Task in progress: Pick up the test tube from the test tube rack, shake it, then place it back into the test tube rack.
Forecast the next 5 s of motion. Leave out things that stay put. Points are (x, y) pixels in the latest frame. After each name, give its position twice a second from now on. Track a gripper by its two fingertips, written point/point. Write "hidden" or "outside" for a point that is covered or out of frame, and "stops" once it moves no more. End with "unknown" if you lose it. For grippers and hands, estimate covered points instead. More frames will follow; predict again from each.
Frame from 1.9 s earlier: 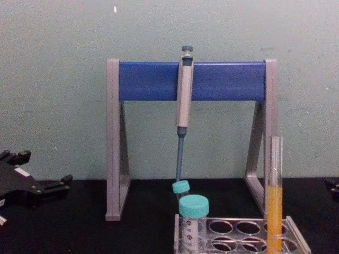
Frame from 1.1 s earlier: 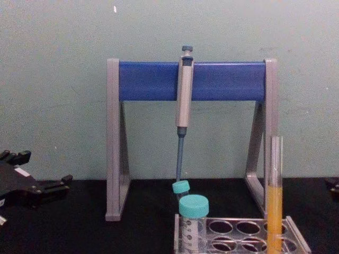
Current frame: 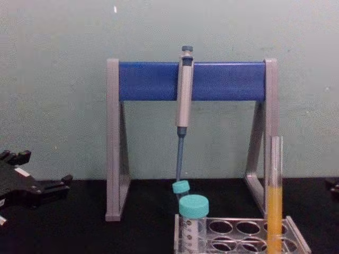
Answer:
robot's right gripper: (329, 182)/outside (326, 181)/outside (313, 181)/outside (303, 196)/outside (291, 194)/(323, 182) (276, 186)/(305, 176) (260, 192)/(286, 182) (253, 195)/(278, 183) (255, 193)/(276, 184) (263, 190)/(271, 186) (265, 189)/(271, 186)

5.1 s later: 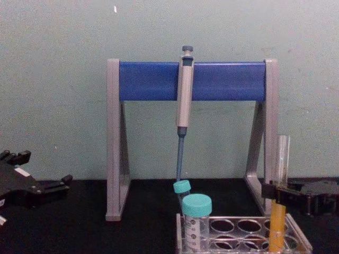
glass test tube with orange liquid: (279, 199) (274, 195) (268, 168) (261, 136) (247, 119) (266, 124) (266, 125) (259, 125) (261, 129) (261, 139) (240, 130)
robot's right gripper: (264, 189)/(271, 187) (259, 187)/(265, 182) (259, 163)/(266, 158) (251, 123)/(257, 119) (231, 106)/(238, 103) (251, 112)/(258, 108) (248, 125)/(254, 121) (227, 116)/(233, 113) (252, 118)/(259, 116) (245, 131)/(252, 128) (224, 117)/(231, 114)

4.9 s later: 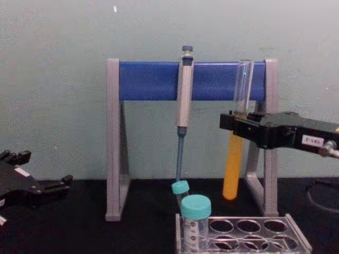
glass test tube with orange liquid: (237, 130) (253, 130) (268, 131) (277, 135) (255, 131) (255, 122) (258, 123) (260, 125) (267, 134) (278, 148) (278, 154)
robot's right gripper: (224, 120)/(231, 117) (240, 116)/(247, 113) (250, 116)/(258, 113) (267, 125)/(275, 122) (238, 118)/(245, 115) (245, 111)/(252, 109) (248, 111)/(255, 109) (247, 112)/(254, 110) (252, 127)/(259, 124) (263, 138)/(271, 134) (265, 142)/(273, 138)

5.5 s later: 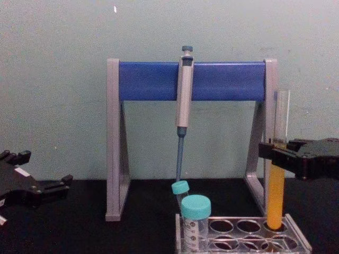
glass test tube with orange liquid: (278, 160) (276, 172) (276, 181) (276, 190) (275, 197) stops
robot's right gripper: (263, 148)/(271, 144) (261, 160)/(269, 156) (261, 170)/(269, 166) (261, 179)/(269, 175) (260, 188)/(268, 185) (260, 190)/(268, 186) (252, 192)/(272, 183) (247, 195)/(279, 180) (259, 199)/(292, 184) (303, 201)/outside (318, 207)/outside

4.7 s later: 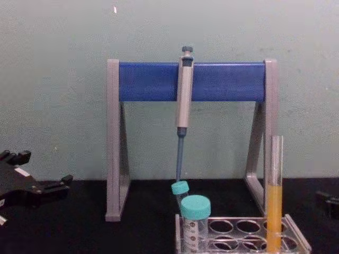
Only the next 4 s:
robot's right gripper: (318, 199)/outside (312, 216)/outside (304, 224)/outside stops

